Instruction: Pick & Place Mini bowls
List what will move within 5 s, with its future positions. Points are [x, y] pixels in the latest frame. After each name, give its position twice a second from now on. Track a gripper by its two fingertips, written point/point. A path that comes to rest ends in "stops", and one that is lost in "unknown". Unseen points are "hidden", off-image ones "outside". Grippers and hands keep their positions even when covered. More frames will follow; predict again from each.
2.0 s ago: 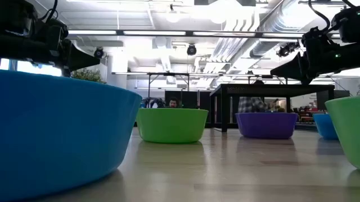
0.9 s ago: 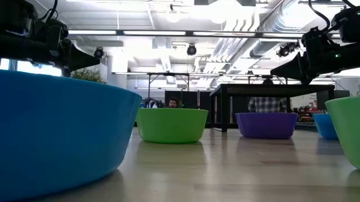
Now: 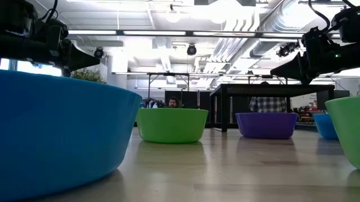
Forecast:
purple mini bowl: [267, 125] [267, 125] [267, 125] [267, 125] [267, 125] [267, 125] [267, 125] [267, 125] [265, 125] [263, 124] [256, 96]
robot's right gripper: [271, 74]/[271, 74] [271, 74]/[271, 74] [272, 72]/[272, 72] [274, 34]/[274, 34] [258, 33]/[258, 33] [251, 55]/[251, 55] [266, 72]/[266, 72] [280, 87]/[272, 87] [280, 120]/[271, 116] [275, 123]/[274, 123] [275, 96]/[275, 96]

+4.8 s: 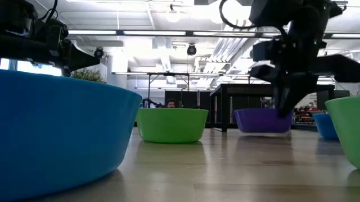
purple mini bowl: [263, 121] [245, 59] [230, 50] [230, 77] [231, 82] stops
robot's right gripper: [279, 116]/[279, 116] [259, 47]/[258, 47] [232, 47]/[232, 47] [229, 79]/[229, 79] [232, 79]/[232, 79] [230, 81]/[230, 81] [231, 81]/[231, 81] [231, 81]/[231, 81] [223, 59]/[223, 60] [219, 35]/[219, 35] [232, 30]/[232, 30]

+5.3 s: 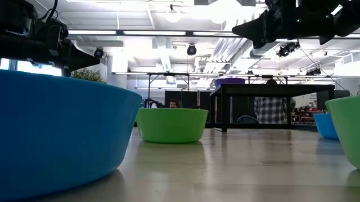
blue mini bowl: [342, 126] [342, 126] [342, 126] [342, 126] [342, 126] [342, 126] [341, 126] [336, 124] [336, 125] [334, 125] [326, 121]
robot's left gripper: [99, 64]/[99, 64] [98, 59]/[97, 59] [101, 74]/[101, 74] [104, 70]/[104, 70] [105, 65]/[105, 65] [105, 66]/[105, 66] [104, 68]/[104, 68] [104, 68]/[104, 68] [102, 73]/[102, 73] stops
robot's right gripper: [232, 29]/[232, 29] [234, 21]/[234, 21] [234, 18]/[234, 18] [233, 37]/[233, 37] [279, 51]/[279, 52] [331, 85]/[330, 85] [336, 119]/[337, 118] [331, 114]/[332, 113] [326, 119]/[328, 117] [318, 122]/[320, 120] [316, 124]/[317, 123]

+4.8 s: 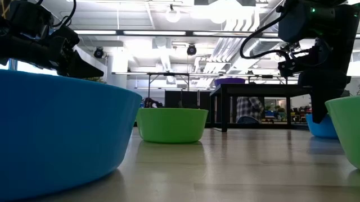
blue mini bowl: [334, 126] [315, 114] [284, 55] [274, 55] [274, 75] [271, 82] stops
robot's left gripper: [103, 73]/[103, 73] [100, 78]/[100, 78] [99, 80]/[99, 80] [103, 71]/[103, 71] [106, 60]/[106, 60] [105, 62]/[105, 62] [105, 62]/[105, 62] [105, 62]/[105, 62] [105, 62]/[105, 62] [105, 62]/[105, 62] [104, 58]/[104, 58]
robot's right gripper: [316, 122]/[317, 121] [311, 114]/[312, 114] [276, 35]/[276, 35] [268, 50]/[268, 50] [269, 72]/[269, 72] [267, 80]/[267, 80] [267, 80]/[267, 80] [266, 79]/[266, 79] [267, 79]/[268, 79] [251, 55]/[251, 55] [238, 37]/[238, 37]

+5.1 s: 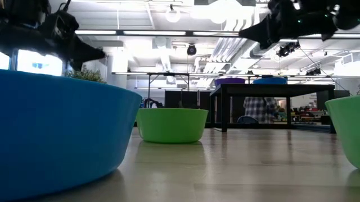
green mini bowl: hidden hidden hidden hidden hidden [143, 46] [157, 52] [174, 59] [191, 66] [195, 64] [202, 55]
robot's left gripper: [104, 53]/[104, 53] [104, 69]/[104, 69] [86, 98]/[89, 97] [77, 116]/[81, 117] [87, 108]/[87, 108] [136, 47]/[136, 47] [173, 52]/[173, 52] [190, 66]/[190, 66] [193, 66]/[193, 66] [195, 65]/[195, 65] [200, 52]/[198, 54]
robot's right gripper: [239, 33]/[239, 33] [244, 38]/[244, 38] [246, 28]/[246, 28] [247, 26]/[247, 26] [247, 27]/[247, 27] [248, 26]/[248, 26] [243, 37]/[243, 44] [227, 36]/[230, 45] [211, 56]/[216, 64] [213, 65]/[213, 65] [214, 66]/[214, 66]

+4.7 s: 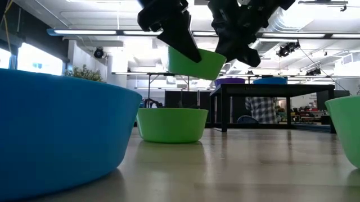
green mini bowl: [195, 62] [207, 51] [218, 39] [233, 45] [250, 63] [262, 75] [264, 77] stops
robot's left gripper: [198, 62]/[198, 63] [198, 39]/[196, 40] [211, 3]/[211, 2] [178, 24]/[178, 24] [165, 44]/[165, 44] [160, 54]/[160, 54] [160, 54]/[160, 54] [159, 57]/[159, 57] stops
robot's right gripper: [213, 65]/[213, 65] [216, 68]/[216, 68] [223, 51]/[223, 51] [244, 45]/[244, 45] [270, 61]/[270, 61] [268, 72]/[268, 72] [272, 73]/[273, 73] [273, 61]/[276, 62] [258, 29]/[258, 29] [235, 30]/[235, 30] [231, 33]/[231, 33]

